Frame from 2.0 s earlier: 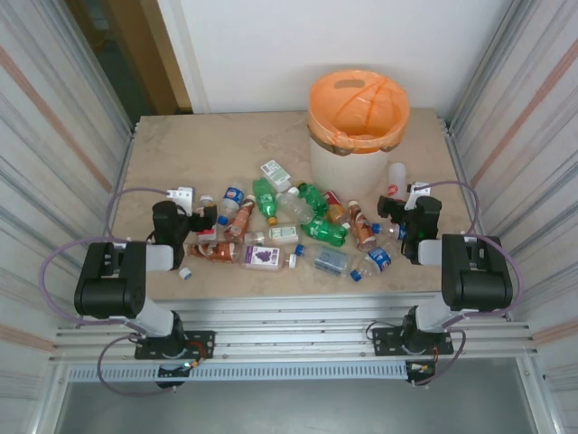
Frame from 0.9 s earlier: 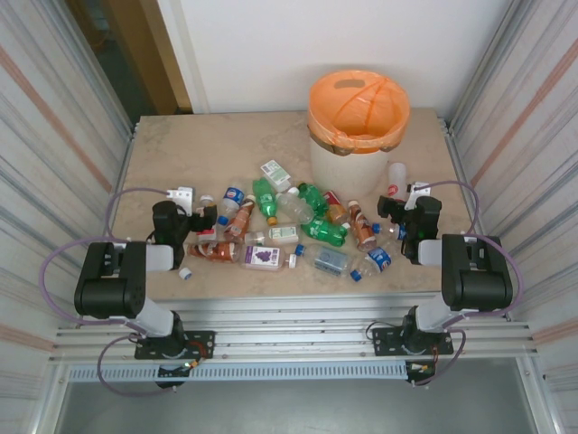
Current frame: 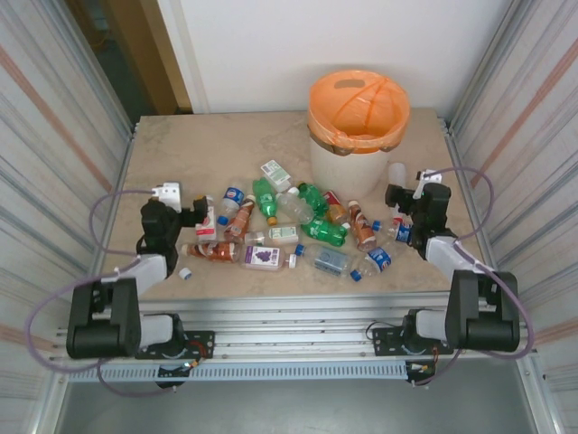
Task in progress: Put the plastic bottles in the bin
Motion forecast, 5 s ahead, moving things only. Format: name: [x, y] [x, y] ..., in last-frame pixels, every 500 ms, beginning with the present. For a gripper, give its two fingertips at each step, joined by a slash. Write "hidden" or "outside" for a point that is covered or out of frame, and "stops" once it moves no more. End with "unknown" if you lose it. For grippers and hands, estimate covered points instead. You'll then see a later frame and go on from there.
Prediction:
clear bottle with white cap: [168, 260] [168, 260] [168, 260] [168, 260] [167, 260] [170, 253] [178, 234] [203, 204] [225, 186] [231, 183] [244, 174]
robot's left gripper: [168, 195]/[199, 196] [144, 222]/[174, 207] [149, 266]/[176, 245] [150, 264]/[172, 243] [155, 263]/[173, 243] [159, 259]/[170, 244] [164, 236]/[173, 223] [204, 201]/[215, 192] [226, 179]/[235, 171] [232, 177]/[241, 169] [230, 180]/[246, 166]
robot's right gripper: [396, 186]/[426, 191] [404, 199]/[434, 211] [406, 198]/[437, 211] [406, 198]/[438, 211] [402, 198]/[434, 209] [394, 191]/[428, 200] [350, 189]/[385, 187] [282, 201]/[310, 190] [242, 221]/[260, 209] [234, 218]/[243, 212] [239, 210]/[244, 207]

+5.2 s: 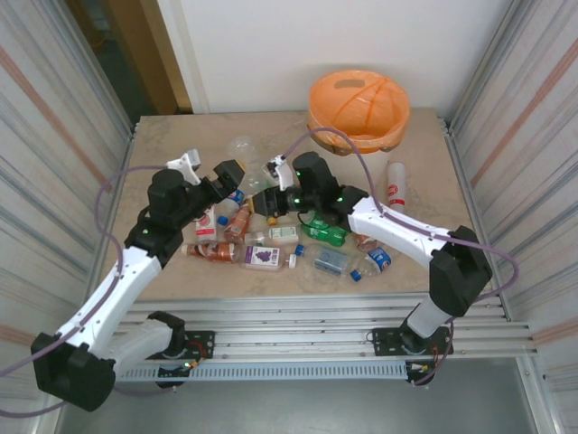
clear bottle with white cap: [250, 169] [310, 126] [357, 83] [360, 76] hidden hidden hidden hidden hidden hidden hidden
robot's left gripper: [225, 180]/[242, 167] [190, 183]/[213, 173] [182, 191]/[209, 181] [182, 192]/[209, 181] [182, 194]/[209, 182] [183, 210]/[211, 196] [193, 260]/[216, 239] [205, 264]/[226, 242] [207, 270]/[225, 250] [207, 270]/[220, 256] [205, 266]/[217, 254]
robot's right gripper: [250, 202]/[256, 200] [294, 165]/[301, 163] [352, 111]/[360, 112] [355, 104]/[363, 103] [349, 121]/[367, 116] [341, 113]/[371, 104] [360, 108]/[399, 100] [369, 130]/[408, 126] [361, 137]/[399, 132] [354, 140]/[392, 133] [350, 142]/[388, 136]

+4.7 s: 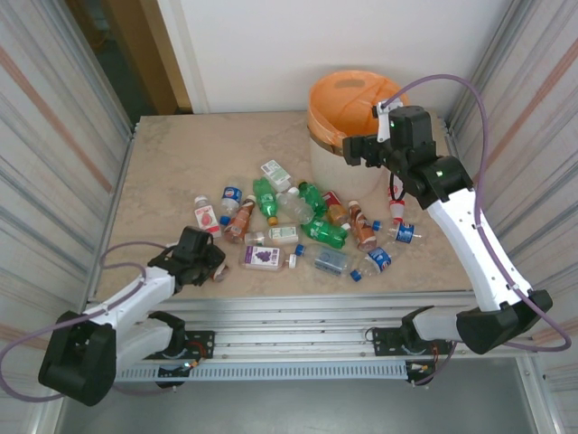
brown tea bottle: [204, 257] [202, 244] [223, 225] [244, 206] [261, 190] [263, 188] [314, 131] [344, 97] hidden hidden hidden
robot's left gripper: [207, 270]/[219, 257] [203, 252]/[215, 241] [230, 217]/[243, 216] [259, 201]/[271, 206] [262, 200]/[274, 206] [256, 196]/[279, 207] [241, 193]/[266, 204] [236, 193]/[263, 202] [231, 197]/[259, 203] [225, 203]/[255, 207] [212, 210]/[241, 206]
robot's right gripper: [352, 141]/[390, 135] [347, 142]/[385, 136] [308, 155]/[338, 148] [259, 175]/[283, 168] [250, 179]/[260, 176] [255, 174]/[262, 173] [304, 109]/[312, 109] [364, 57]/[373, 59] [351, 80]/[360, 82] [332, 95]/[352, 96] [332, 92]/[361, 93]

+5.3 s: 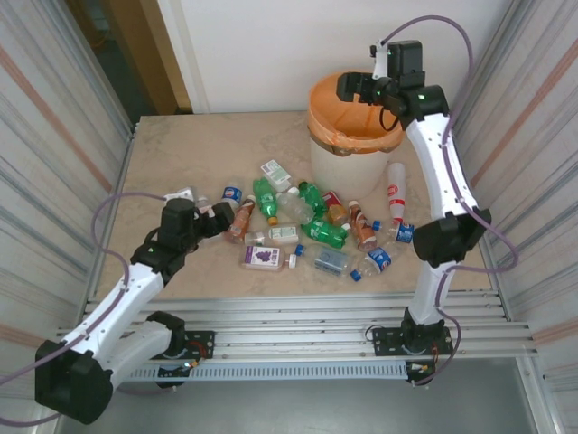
square juice bottle with pink label: [207, 220] [207, 220] [206, 220] [205, 221] [205, 211] [204, 194] [226, 193] [248, 192] [261, 191] [264, 183] [290, 145]
robot's left gripper: [199, 219]/[227, 209] [190, 228]/[217, 214] [196, 233]/[222, 223] [196, 237]/[219, 229] [197, 238]/[216, 231] [198, 217]/[218, 211] [233, 200]/[253, 205] [251, 199]/[269, 207] [255, 200]/[273, 209] [249, 196]/[277, 210] [241, 194]/[268, 211]
robot's right gripper: [344, 85]/[377, 86] [376, 138]/[411, 142] [385, 163]/[419, 171] [382, 165]/[416, 173] [372, 165]/[406, 171] [348, 170]/[381, 172] [290, 167]/[317, 164] [257, 166]/[275, 163] [258, 164]/[267, 163] [257, 163]/[267, 162] [286, 117]/[297, 117]

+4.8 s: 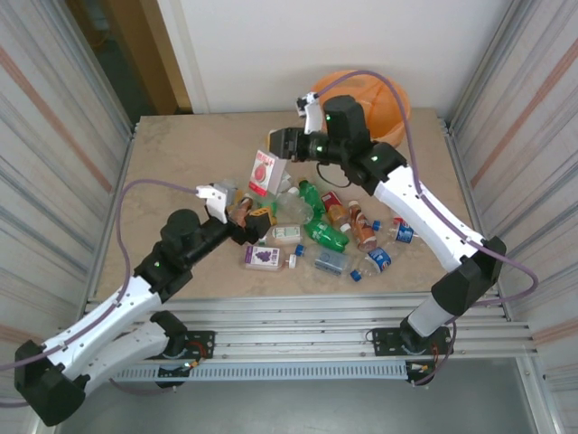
square juice bottle with pink label: [269, 169] [322, 109] [364, 82] [356, 103] hidden hidden hidden hidden hidden hidden hidden
robot's left gripper: [243, 193]/[270, 209] [239, 195]/[266, 212] [233, 195]/[262, 209] [228, 197]/[258, 209] [225, 200]/[256, 210] [223, 200]/[255, 209] [221, 200]/[253, 207] [212, 200]/[244, 204] [204, 207]/[235, 204] [204, 211]/[233, 205] [205, 212]/[235, 206]
robot's right gripper: [269, 139]/[279, 139] [331, 75]/[342, 77] [380, 50]/[390, 55] [365, 79]/[374, 83] [345, 97]/[355, 100] [340, 93]/[360, 96] [357, 83]/[386, 87] [414, 152]/[443, 166] [406, 179]/[428, 194] [394, 186]/[414, 198] [392, 182]/[409, 193]

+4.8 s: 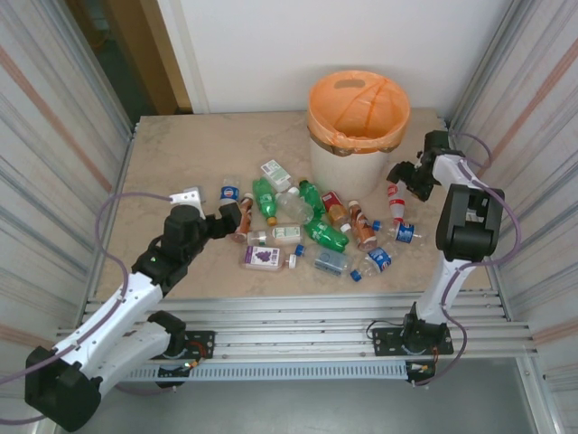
white bottle with red cap: [396, 192] [399, 191] [401, 191] [404, 190] [407, 184] [430, 153] [418, 131] [384, 117] [349, 102] hidden hidden
robot's right gripper: [392, 182]/[411, 193] [394, 182]/[410, 192] [396, 184]/[411, 194] [398, 185]/[408, 192] [406, 176]/[415, 182] [433, 145]/[443, 152] [431, 82]/[444, 88] [376, 50]/[389, 53] [337, 80]/[351, 80] [321, 104]/[342, 103] [323, 95]/[348, 96]

